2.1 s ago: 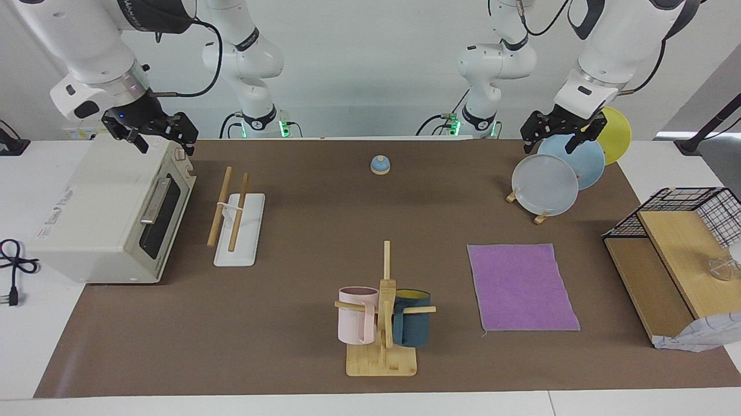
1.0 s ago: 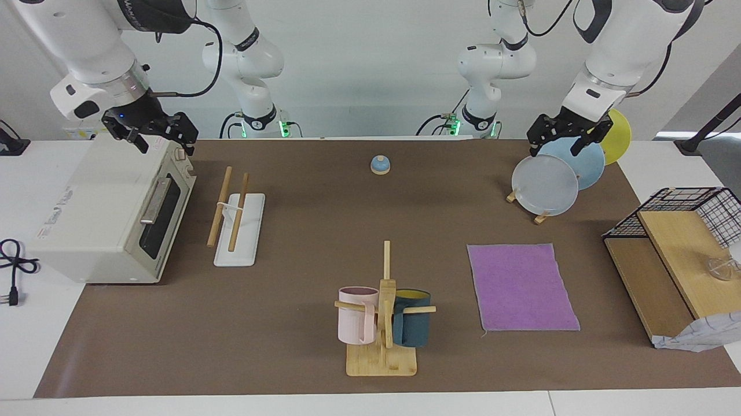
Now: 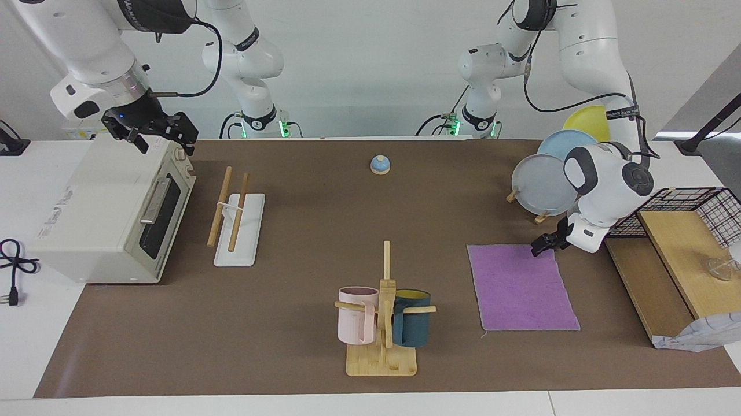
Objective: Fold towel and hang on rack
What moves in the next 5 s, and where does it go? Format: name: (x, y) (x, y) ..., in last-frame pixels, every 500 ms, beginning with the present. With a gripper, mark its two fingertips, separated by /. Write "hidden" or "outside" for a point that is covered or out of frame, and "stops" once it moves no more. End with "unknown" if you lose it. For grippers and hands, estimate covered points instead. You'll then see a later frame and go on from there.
purple and gray towel: (522, 285) (522, 285) (522, 285) (522, 285) (522, 285) (522, 285) (516, 284) (480, 276) stops
robot's left gripper: (536, 254)/(562, 248) (534, 252)/(556, 245) (537, 251)/(550, 247) (540, 251)/(547, 249) (542, 251)/(549, 250) (545, 251)/(545, 251) (539, 248)/(540, 248) (451, 240)/(452, 240) (443, 239)/(457, 243) (436, 235)/(464, 243) (436, 235)/(465, 243)

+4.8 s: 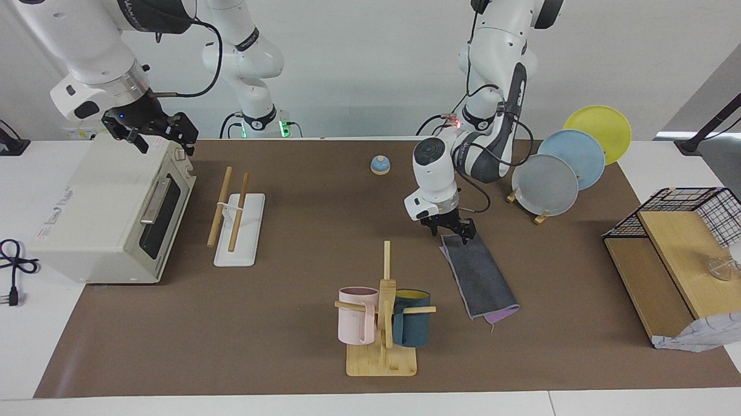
robot's left gripper: (436, 235)/(464, 243) (436, 235)/(465, 242) (435, 234)/(464, 241) (434, 233)/(464, 238) (475, 231)/(509, 234) (488, 225)/(519, 227) (484, 254)/(508, 252) (475, 254)/(497, 252) (474, 254)/(494, 252) (470, 253)/(489, 252) (472, 254)/(487, 252)

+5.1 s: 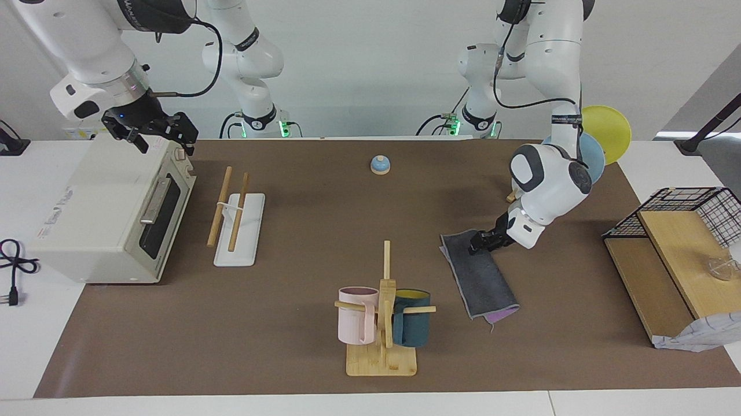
purple and gray towel: (479, 275) (479, 275) (483, 273) (474, 255) (451, 227) (417, 196) (398, 183) (373, 175) (353, 172) stops
robot's left gripper: (472, 254)/(486, 252) (478, 253)/(479, 253) (481, 256)/(483, 255) (474, 241)/(476, 239) (454, 214)/(455, 212) (418, 179)/(418, 177) (399, 170)/(399, 168) (377, 163)/(376, 161) (362, 160)/(360, 158) stops
robot's right gripper: (147, 150)/(190, 152) (147, 150)/(190, 152) (147, 150)/(190, 152) (147, 150)/(190, 152) (147, 150)/(190, 152) (161, 144)/(203, 142) (237, 157)/(263, 156) (298, 148)/(305, 160) (334, 152)/(335, 170) (338, 160)/(341, 175) (346, 171)/(346, 173)

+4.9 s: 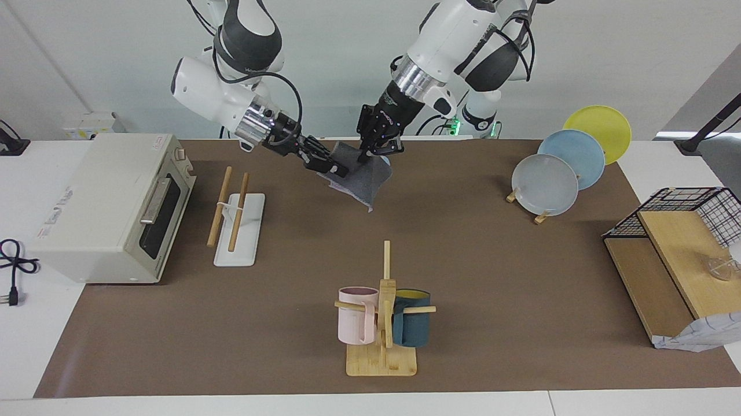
purple and gray towel: (358, 174) (356, 174) (341, 195) (275, 203) (254, 204) (229, 202) (227, 201) (227, 203) (231, 207) stops
robot's left gripper: (362, 161)/(360, 159) (358, 158)/(357, 156) (369, 166)/(354, 145) (395, 183)/(384, 157) (449, 203)/(450, 180) (471, 201)/(490, 187) (516, 184)/(550, 177) (519, 165)/(556, 164) (519, 166)/(556, 165) (521, 169)/(559, 169) (526, 167)/(565, 166)
robot's right gripper: (345, 170)/(347, 174) (346, 172)/(346, 172) (332, 176)/(333, 176) (268, 182)/(269, 182) (228, 185)/(229, 185) (199, 185)/(200, 185) (197, 186)/(198, 186) (192, 186)/(198, 186) (177, 184)/(207, 183) (155, 166)/(192, 165) (153, 154)/(193, 150)

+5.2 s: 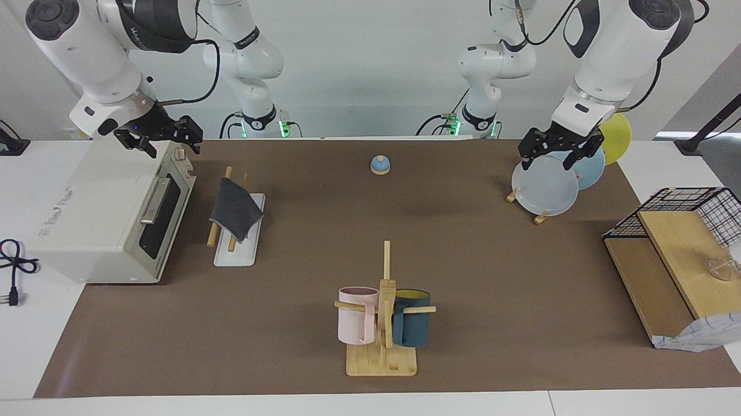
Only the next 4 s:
robot's right gripper: (155, 154)/(196, 151) (167, 152)/(207, 148) (171, 155)/(213, 153) (165, 153)/(206, 152) (163, 156)/(205, 155) (158, 156)/(200, 155) (148, 155)/(190, 155) (132, 153)/(173, 156) (134, 154)/(175, 156)

